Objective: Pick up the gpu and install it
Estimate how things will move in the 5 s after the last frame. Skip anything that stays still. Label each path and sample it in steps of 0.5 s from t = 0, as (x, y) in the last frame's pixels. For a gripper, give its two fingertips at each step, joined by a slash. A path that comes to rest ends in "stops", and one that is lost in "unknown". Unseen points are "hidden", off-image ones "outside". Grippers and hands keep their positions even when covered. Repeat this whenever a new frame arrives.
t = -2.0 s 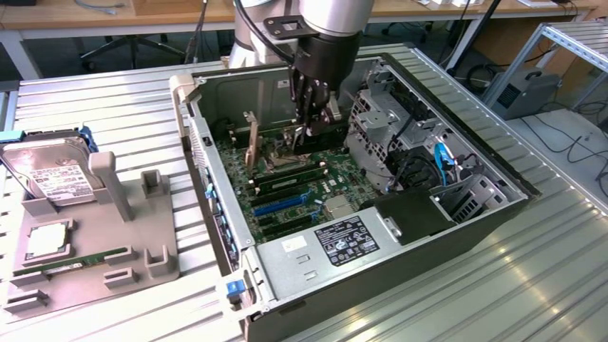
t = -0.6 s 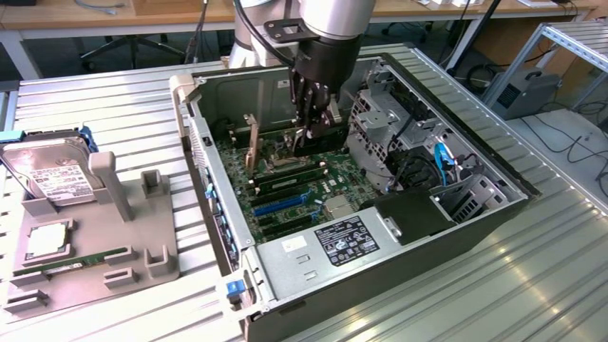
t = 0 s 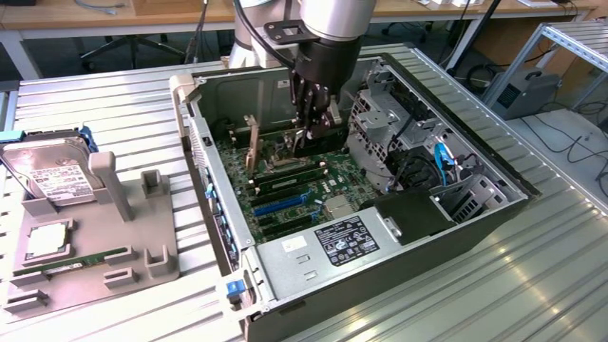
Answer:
graphics card: (298, 144) (297, 148) (296, 152) (295, 156) (294, 157) (294, 158) (294, 159) (294, 159) stops
gripper: (302, 137)/(306, 144) (302, 139)/(306, 147) (300, 143)/(304, 151) (299, 147)/(303, 154) (298, 148)/(302, 156) (297, 149)/(302, 157) (297, 150)/(301, 158) stops

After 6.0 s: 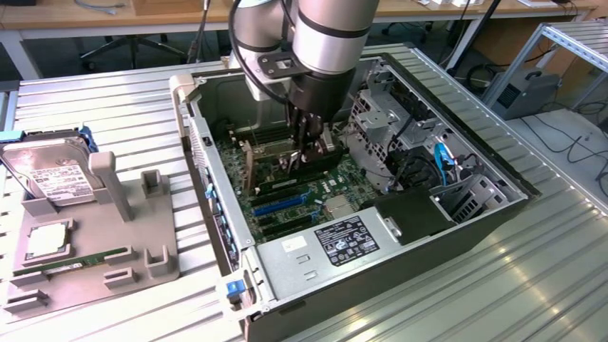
graphics card: (295, 167) (295, 169) (296, 170) (296, 172) (297, 173) (298, 173) (298, 174) (299, 175) stops
gripper: (297, 158)/(301, 166) (298, 159)/(302, 167) (299, 161)/(303, 169) (299, 162)/(303, 170) (300, 163)/(304, 171) (300, 164)/(305, 173) (301, 165)/(305, 174) stops

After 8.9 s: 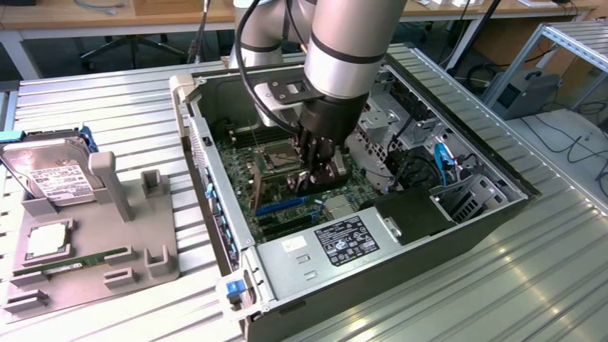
graphics card: (303, 185) (303, 186) (302, 186) (301, 186) (300, 185) (299, 185) (297, 184) (295, 184) (292, 184) stops
gripper: (305, 176)/(310, 185) (305, 177)/(310, 185) (304, 178)/(308, 186) (303, 178)/(307, 187) (304, 181)/(309, 189) (304, 181)/(309, 189) (302, 176)/(306, 184) (299, 173)/(303, 181) (294, 174)/(298, 182) stops

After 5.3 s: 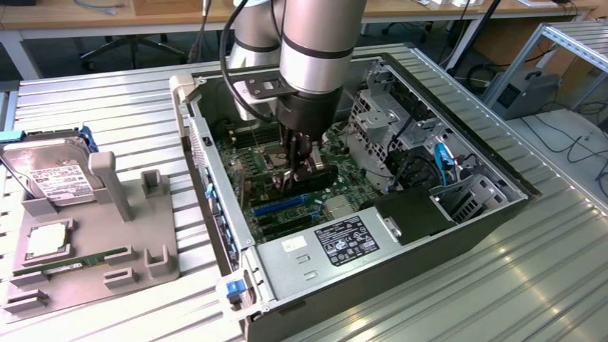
gripper: (291, 176)/(295, 184) (291, 176)/(295, 184) (291, 176)/(295, 184) (294, 175)/(298, 183) (294, 175)/(299, 183) (293, 176)/(297, 184) (290, 177)/(294, 185) (287, 179)/(291, 187) (284, 182)/(287, 190) stops

